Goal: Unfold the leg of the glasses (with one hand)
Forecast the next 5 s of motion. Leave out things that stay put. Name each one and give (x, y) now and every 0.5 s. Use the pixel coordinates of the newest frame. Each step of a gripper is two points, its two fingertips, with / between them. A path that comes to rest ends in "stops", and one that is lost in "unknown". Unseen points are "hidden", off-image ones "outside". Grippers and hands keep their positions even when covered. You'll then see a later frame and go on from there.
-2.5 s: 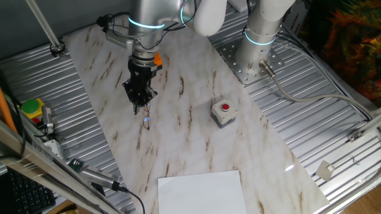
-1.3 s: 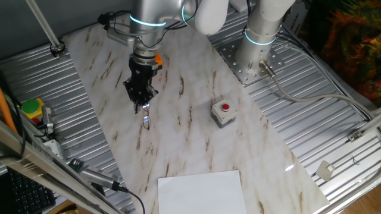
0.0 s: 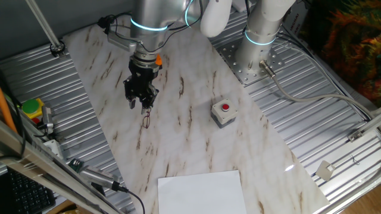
gripper: (143, 113)/(134, 109) (141, 112)/(136, 110) (141, 116)/(136, 114) (141, 116)/(136, 115) (142, 116)/(137, 114) (145, 115)/(140, 114) (145, 115)/(142, 115) stops

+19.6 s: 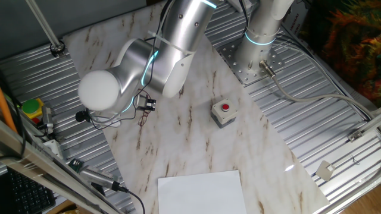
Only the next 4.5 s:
thin-framed glasses: (145, 109) (145, 108) (145, 107) (145, 104) (146, 103) (146, 102) (146, 101) stops
gripper: (146, 106)/(146, 106) (146, 105)/(146, 105) (146, 104)/(146, 104) (146, 101)/(146, 101) (146, 101)/(146, 101) (147, 100)/(147, 100) (147, 98)/(146, 98) stops

